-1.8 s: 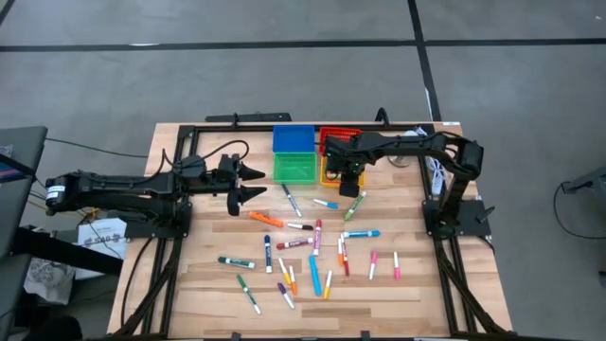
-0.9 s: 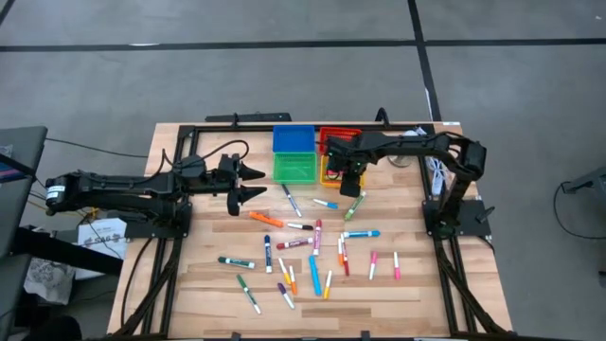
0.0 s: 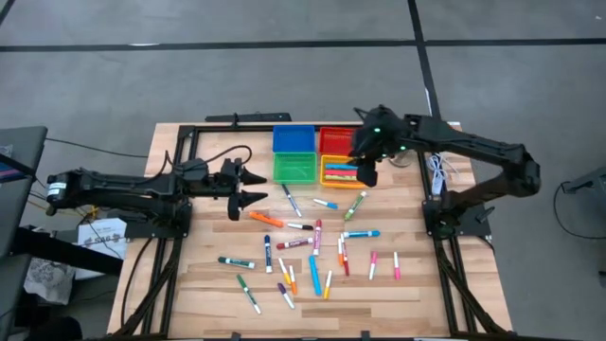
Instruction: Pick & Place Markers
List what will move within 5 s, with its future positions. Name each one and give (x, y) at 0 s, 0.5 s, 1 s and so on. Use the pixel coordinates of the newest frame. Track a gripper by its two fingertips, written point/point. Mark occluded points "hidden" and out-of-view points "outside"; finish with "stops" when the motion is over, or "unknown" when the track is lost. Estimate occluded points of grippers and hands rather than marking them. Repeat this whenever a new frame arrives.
robot's left gripper: (269, 182)/(268, 195) (281, 192)/(282, 205) (278, 201)/(279, 214) (269, 209)/(270, 222) (267, 219)/(267, 232) (268, 213)/(268, 226) (268, 212)/(268, 225) (272, 211)/(271, 224) (272, 210)/(272, 221) (272, 214)/(272, 217) (273, 215)/(274, 219)
robot's right gripper: (348, 164)/(349, 158) (365, 161)/(366, 154) (385, 161)/(386, 155) (393, 166)/(394, 160) (387, 174)/(387, 169) (382, 176)/(382, 170) (382, 175)/(382, 170) stops

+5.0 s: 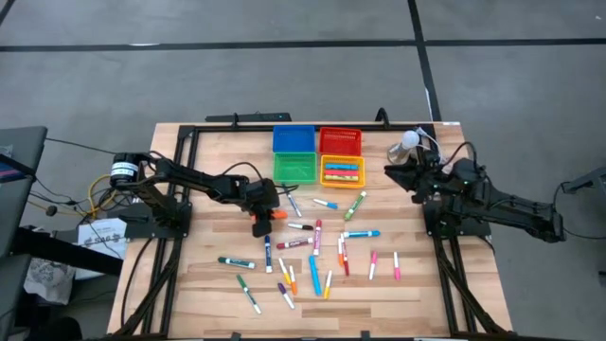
orange highlighter: (269, 214) (276, 214) (283, 196) (291, 174) (303, 169) (314, 165) stops
robot's left gripper: (273, 215)/(274, 219) (281, 217)/(281, 220) (287, 190)/(288, 193) (296, 169)/(296, 172) (309, 164)/(309, 167) (318, 161)/(318, 165) stops
robot's right gripper: (384, 171)/(384, 168) (386, 170)/(385, 166) (387, 164)/(387, 160) (377, 163)/(377, 159) (350, 173)/(350, 168) (324, 181)/(323, 169) (311, 182)/(310, 170) (310, 181)/(308, 168) (306, 178)/(306, 165) stops

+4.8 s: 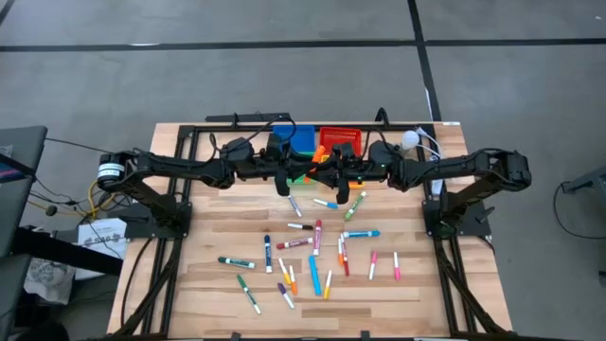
orange highlighter: (314, 164) (314, 164) (315, 163) (315, 162) (327, 159) (339, 156) (345, 158) (346, 163) (348, 167) stops
robot's left gripper: (318, 161)/(318, 164) (318, 158)/(318, 165) (315, 156)/(314, 168) (299, 152)/(299, 163) (282, 160)/(283, 170) (280, 162)/(281, 172) (280, 162)/(281, 173) (277, 168)/(278, 180) (263, 171)/(263, 184) stops
robot's right gripper: (306, 173)/(306, 170) (306, 173)/(306, 170) (307, 170)/(307, 167) (310, 171)/(310, 168) (323, 172)/(325, 170) (341, 163)/(342, 159) (342, 167)/(343, 164) (346, 175)/(346, 171) stops

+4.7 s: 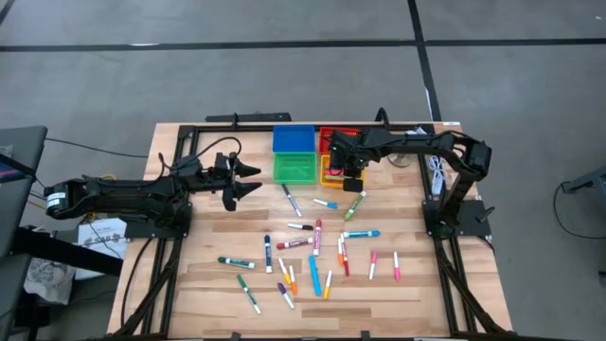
robot's left gripper: (262, 172)/(262, 184) (262, 172)/(262, 184) (262, 172)/(262, 184) (262, 171)/(262, 184) (262, 171)/(262, 184) (262, 171)/(262, 184) (262, 171)/(262, 184) (262, 172)/(262, 184) (263, 176)/(262, 188) (264, 195)/(260, 209) (259, 205)/(253, 220)
robot's right gripper: (347, 172)/(347, 169) (345, 174)/(346, 170) (345, 177)/(346, 173) (342, 176)/(343, 168) (340, 168)/(341, 160) (342, 181)/(342, 175) (337, 204)/(338, 197) (327, 228)/(327, 220) (315, 244)/(317, 237) (313, 261)/(315, 254) (312, 277)/(315, 270)

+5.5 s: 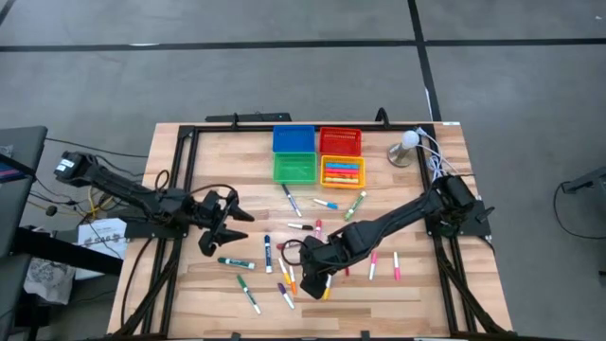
blue highlighter: hidden hidden (315, 275) (315, 275) (315, 275) (315, 275) (314, 275) (312, 275) (307, 275) (305, 277) (303, 279)
robot's right gripper: (312, 278)/(317, 269) (309, 287)/(318, 275) (310, 282)/(320, 270) (309, 281)/(319, 270) (310, 280)/(321, 270) (309, 280)/(319, 272) (313, 276)/(316, 273) (309, 276)/(313, 274) (303, 276)/(307, 273) (302, 272)/(305, 269) (299, 277)/(300, 272)

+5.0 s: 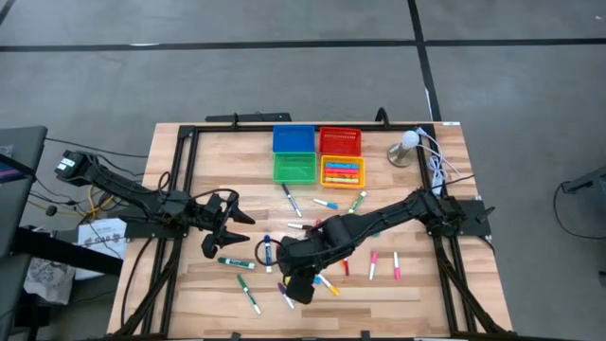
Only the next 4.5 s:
blue highlighter: (303, 279) (289, 289) (300, 260) hidden hidden hidden hidden (339, 162) (343, 164) (342, 166)
robot's right gripper: (299, 277)/(300, 272) (293, 295)/(291, 290) (303, 264)/(303, 259) (316, 206)/(318, 201) (319, 168)/(320, 163) (322, 167)/(323, 163) (332, 176)/(332, 172) (342, 166)/(343, 162) (344, 169)/(345, 165) (341, 165)/(341, 162)

